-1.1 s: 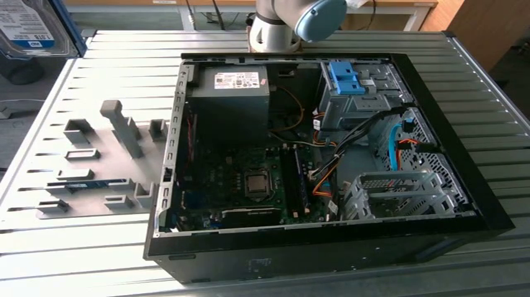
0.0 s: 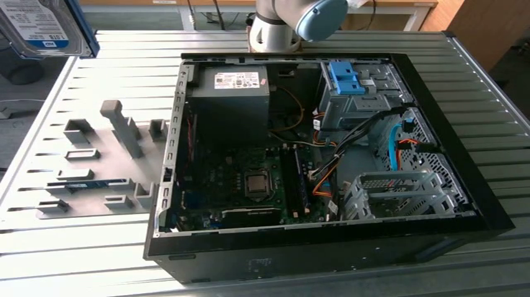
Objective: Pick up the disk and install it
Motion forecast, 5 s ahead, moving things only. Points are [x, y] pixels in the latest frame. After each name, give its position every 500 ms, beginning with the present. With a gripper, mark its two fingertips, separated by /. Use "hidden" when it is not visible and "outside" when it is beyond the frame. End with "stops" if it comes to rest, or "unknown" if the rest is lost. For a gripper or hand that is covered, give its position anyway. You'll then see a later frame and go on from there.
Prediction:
hard disk in blue caddy: [38, 12] [38, 12] [38, 12] [38, 12] [40, 12] [45, 12] [48, 12] [49, 14] [50, 15] [62, 16] [80, 15]

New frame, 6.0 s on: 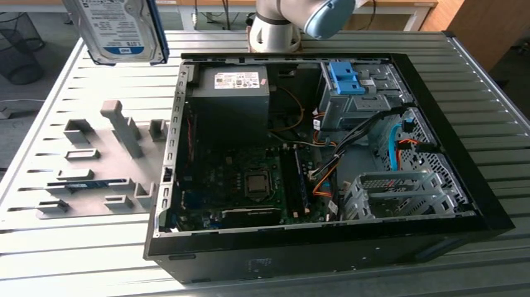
hard disk in blue caddy: [114, 15] [115, 16] [116, 17] [116, 18] [116, 18] [123, 18] [133, 17] [148, 17] [161, 17] [170, 18] [174, 21]
gripper: outside outside outside outside outside outside outside outside outside outside outside/[147, 4]

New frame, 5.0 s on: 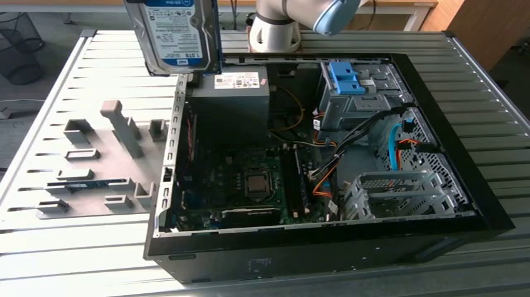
hard disk in blue caddy: [174, 21] [176, 26] [184, 29] [202, 30] [221, 31] [228, 33] [232, 35] stops
gripper: outside/[147, 4] [150, 2]/[146, 14] [161, 5]/[158, 17] [180, 6]/[178, 18] [199, 7]/[198, 18] [211, 8]/[210, 20] [211, 13]/[211, 25] stops

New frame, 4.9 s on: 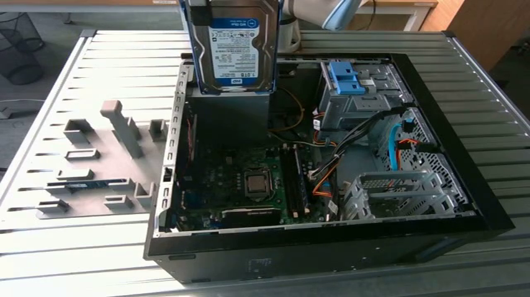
hard disk in blue caddy: [232, 37] [242, 38] [249, 38] [253, 39] [253, 39] [253, 39] [253, 40] [253, 42] [260, 47] [268, 53] [277, 59]
gripper: [212, 14]/[211, 27] [213, 15]/[212, 27] [230, 16]/[230, 28] [231, 16]/[231, 28] [231, 16]/[231, 28] [231, 16]/[231, 28] [231, 16]/[232, 29] [232, 19]/[232, 31] [232, 27]/[232, 40] [233, 35]/[233, 49] [236, 41]/[237, 55]

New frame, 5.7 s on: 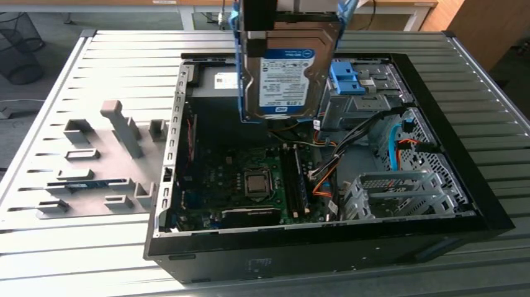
hard disk in blue caddy: [288, 67] [307, 68] [322, 68] [329, 72] [332, 79] [336, 87] [340, 95] [346, 101] [361, 102] [367, 106] [371, 110]
gripper: [262, 42]/[264, 56] [281, 42]/[284, 56] [299, 42]/[303, 56] [302, 45]/[306, 59] [304, 52]/[309, 67] [307, 60]/[311, 76] [309, 67]/[314, 83] [315, 72]/[320, 89] [330, 72]/[336, 89] [338, 76]/[345, 94] [340, 79]/[346, 97]

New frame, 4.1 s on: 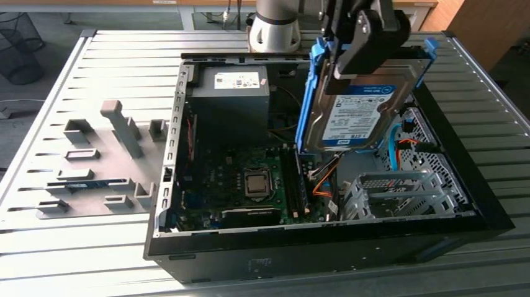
hard disk in blue caddy: [364, 102] [368, 107] [371, 110] [371, 110] [371, 110] [371, 110] [376, 113] [385, 117] [393, 122] [400, 127] [405, 133]
gripper: [333, 73]/[339, 90] [339, 78]/[345, 95] [340, 79]/[346, 97] [340, 79]/[346, 97] [340, 79]/[346, 97] [340, 79]/[346, 97] [341, 81]/[347, 99] [345, 89]/[352, 108] [359, 91]/[367, 110] [370, 94]/[379, 113] [375, 101]/[383, 120]

